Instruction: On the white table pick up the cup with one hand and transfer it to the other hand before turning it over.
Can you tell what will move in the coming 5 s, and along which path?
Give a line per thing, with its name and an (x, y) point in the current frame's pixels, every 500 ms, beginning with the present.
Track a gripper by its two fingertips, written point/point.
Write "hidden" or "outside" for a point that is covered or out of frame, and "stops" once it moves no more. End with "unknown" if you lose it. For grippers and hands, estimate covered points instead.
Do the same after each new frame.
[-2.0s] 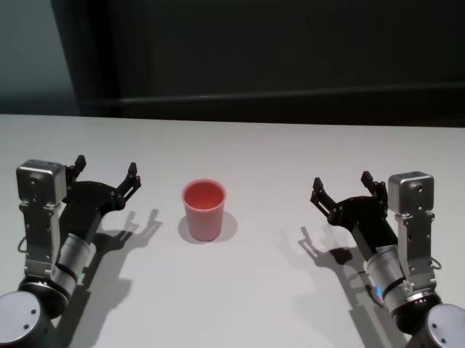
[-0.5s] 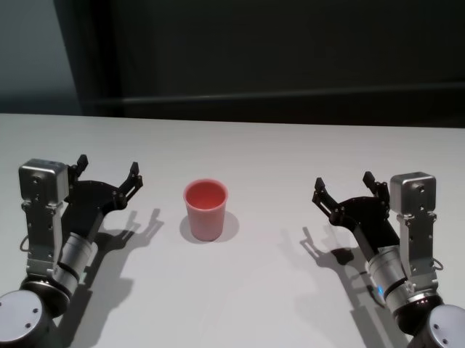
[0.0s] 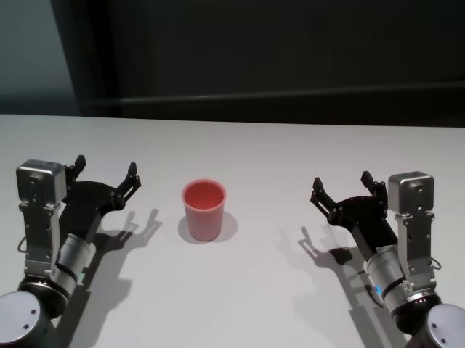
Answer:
robot's left gripper: (81, 153)/(129, 160) (81, 153)/(129, 160) (81, 153)/(129, 160) (81, 153)/(129, 160) (81, 153)/(129, 160) (82, 153)/(130, 160) (89, 147)/(136, 158) (100, 128)/(145, 151) (117, 110)/(155, 149) (137, 109)/(164, 157) (150, 115)/(167, 167)

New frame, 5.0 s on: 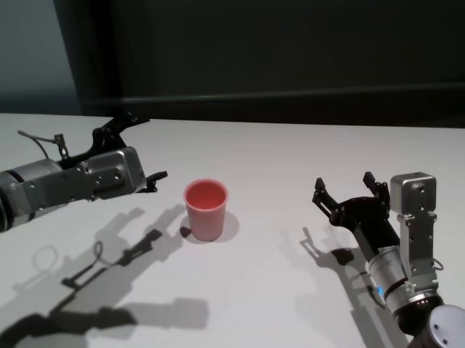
pink plastic cup: (205, 210) (205, 210) (205, 210) (205, 210) (205, 210) (205, 210) (205, 210) (205, 210) (209, 211) (213, 212) (212, 201)
robot's left gripper: (149, 114)/(166, 165) (158, 128)/(166, 180) (164, 148)/(162, 200) (176, 168)/(164, 217) (194, 180)/(175, 225) (206, 188)/(184, 231) (214, 193)/(191, 234) (219, 202)/(198, 237) (219, 213)/(205, 236) (217, 220)/(211, 231) (218, 207)/(215, 217)

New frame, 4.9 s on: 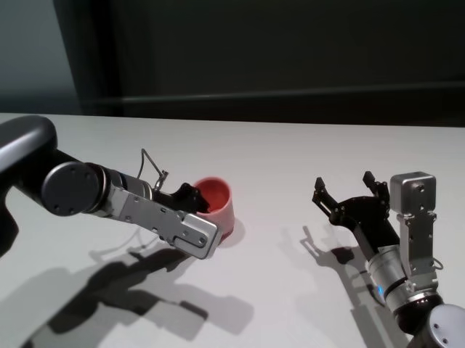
pink plastic cup: (213, 208) (208, 172) (211, 143) (216, 115) (228, 97) (239, 91) (248, 87) (259, 81) (270, 75) (273, 76) (277, 77)
robot's left gripper: (217, 212)/(214, 221) (218, 183)/(217, 194) (221, 150)/(222, 160) (226, 119)/(230, 129) (236, 100)/(241, 109) (246, 90)/(252, 98) (253, 87)/(260, 94) (265, 79)/(272, 86) (277, 75)/(284, 82) (282, 75)/(289, 82) (284, 77)/(291, 83)

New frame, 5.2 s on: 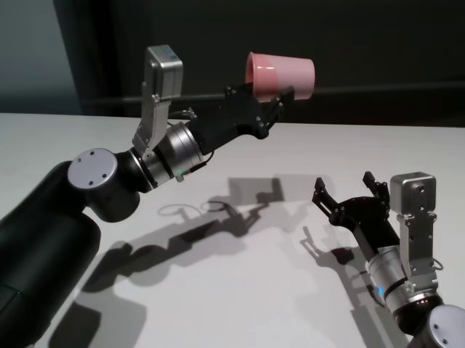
robot's right gripper: (320, 179)/(366, 174) (320, 179)/(366, 174) (320, 179)/(366, 174) (320, 179)/(366, 174) (319, 179)/(365, 174) (309, 171)/(353, 165) (311, 144)/(350, 143) (344, 111)/(365, 123) (358, 90)/(363, 108) (350, 74)/(348, 93) (340, 67)/(334, 86)

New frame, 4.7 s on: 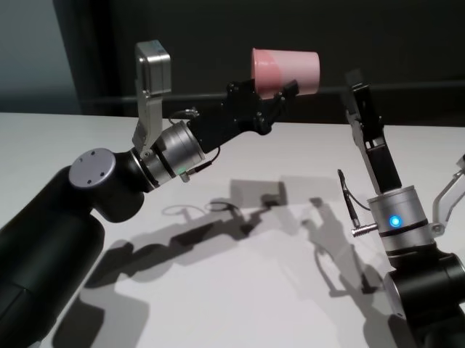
robot's right gripper: (346, 70)/(342, 89) (334, 65)/(328, 84) (326, 58)/(318, 78) (326, 56)/(317, 75) (328, 56)/(316, 75) (325, 57)/(312, 76) (318, 54)/(305, 73) (314, 53)/(301, 72) (312, 54)/(298, 73) (308, 56)/(296, 74) (307, 55)/(295, 74)

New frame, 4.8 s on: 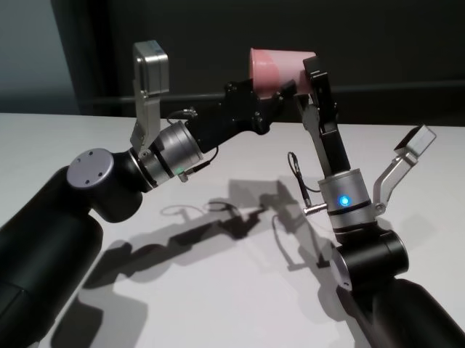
robot's left gripper: (289, 71)/(295, 78) (289, 71)/(295, 78) (289, 71)/(295, 77) (289, 71)/(295, 77) (289, 71)/(295, 78) (287, 67)/(300, 80) (280, 63)/(304, 86) (269, 65)/(298, 94) (249, 71)/(280, 100) (210, 78)/(245, 105) (155, 87)/(196, 105)

